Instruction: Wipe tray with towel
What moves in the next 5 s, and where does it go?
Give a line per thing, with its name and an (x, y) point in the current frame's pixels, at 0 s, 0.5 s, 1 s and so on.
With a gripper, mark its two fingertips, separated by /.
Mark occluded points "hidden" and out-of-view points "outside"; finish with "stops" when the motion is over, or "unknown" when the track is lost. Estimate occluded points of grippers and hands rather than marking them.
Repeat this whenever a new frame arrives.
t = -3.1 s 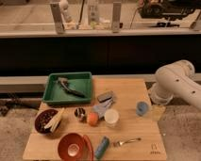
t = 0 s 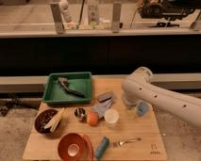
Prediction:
robot's right gripper: (129, 116)/(121, 95) (123, 117)/(115, 96) (119, 116)/(112, 97) (117, 116)/(110, 96) (115, 115)/(108, 96) (112, 115)/(106, 96) (110, 116)/(104, 97) (113, 112)/(105, 93) (114, 109)/(102, 93) (114, 104)/(97, 92) (116, 103)/(96, 97)

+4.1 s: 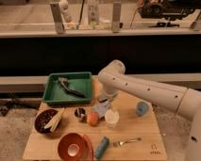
robot's right gripper: (114, 108)/(101, 92) (114, 104)/(96, 93) (116, 103)/(96, 98) (115, 104)/(96, 101) (114, 106)/(96, 99) (114, 105)/(96, 101) (113, 106)/(95, 100) (112, 106)/(94, 100) (111, 106)/(94, 100) (109, 107)/(95, 103) (104, 106)/(100, 105)

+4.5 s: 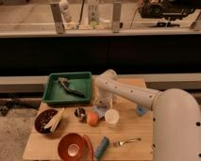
light blue-grey towel: (103, 108) (104, 107) (104, 105) (106, 101) (100, 90) (92, 89) (85, 89) (80, 90) (79, 91) (77, 92) (76, 93)
robot's right gripper: (109, 107)/(95, 103) (104, 106)/(100, 105) (104, 103)/(103, 102) (108, 92)/(107, 92) (101, 81)/(100, 81) (89, 77)/(88, 77) (84, 78)/(82, 78) (81, 81)/(80, 81) (80, 84)/(79, 84) (80, 84)/(78, 84) (77, 86)/(76, 86)

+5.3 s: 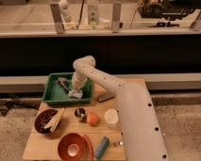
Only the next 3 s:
light blue-grey towel: (75, 93) (74, 94) (74, 93) (75, 91) (73, 92) (71, 92) (70, 93)
robot's right gripper: (76, 87)/(75, 87) (74, 89)/(73, 89) (76, 86)/(75, 86) (77, 82)/(75, 82) (71, 80)/(70, 80) (68, 82)/(67, 83) (74, 86)/(73, 86)

